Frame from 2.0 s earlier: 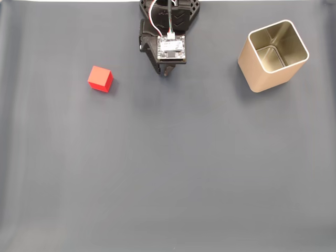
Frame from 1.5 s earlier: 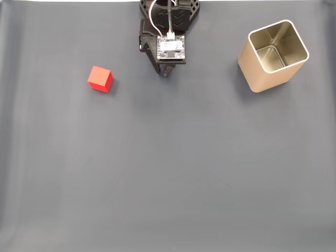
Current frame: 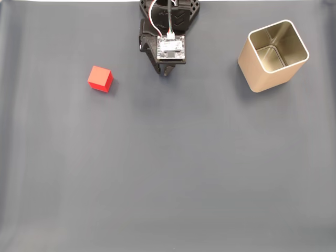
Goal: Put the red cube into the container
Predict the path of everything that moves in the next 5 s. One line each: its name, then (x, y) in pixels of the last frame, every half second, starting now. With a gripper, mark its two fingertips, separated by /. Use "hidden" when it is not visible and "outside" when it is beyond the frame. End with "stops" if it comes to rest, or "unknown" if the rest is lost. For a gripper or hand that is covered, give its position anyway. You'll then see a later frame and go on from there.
red cube: (100, 79) (100, 79) (100, 79) (100, 79) (100, 79) (100, 79) (100, 79) (96, 78) (121, 72) (165, 63) (209, 54)
gripper: (163, 66)/(163, 66) (162, 86)/(162, 86) (143, 75)/(143, 75) (97, 59)/(118, 67) (88, 59)/(124, 76) (87, 70)/(121, 87) (90, 77)/(123, 94) (89, 81)/(114, 95) (93, 83)/(103, 88) (139, 87)/(151, 88) (211, 63)/(224, 58)

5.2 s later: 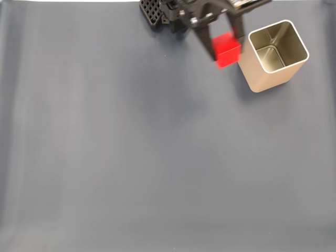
red cube: (226, 50) (247, 47) (268, 45) (281, 42) (282, 41) (275, 55) (270, 66) stops
gripper: (220, 55)/(234, 50) (252, 43)/(263, 36) (277, 45)/(288, 36) (278, 45)/(288, 36) (278, 45)/(290, 33) (273, 44)/(290, 25) (272, 43)/(289, 25) (273, 47)/(277, 43) (188, 88)/(188, 88) (161, 83)/(161, 83) (157, 79)/(157, 79)

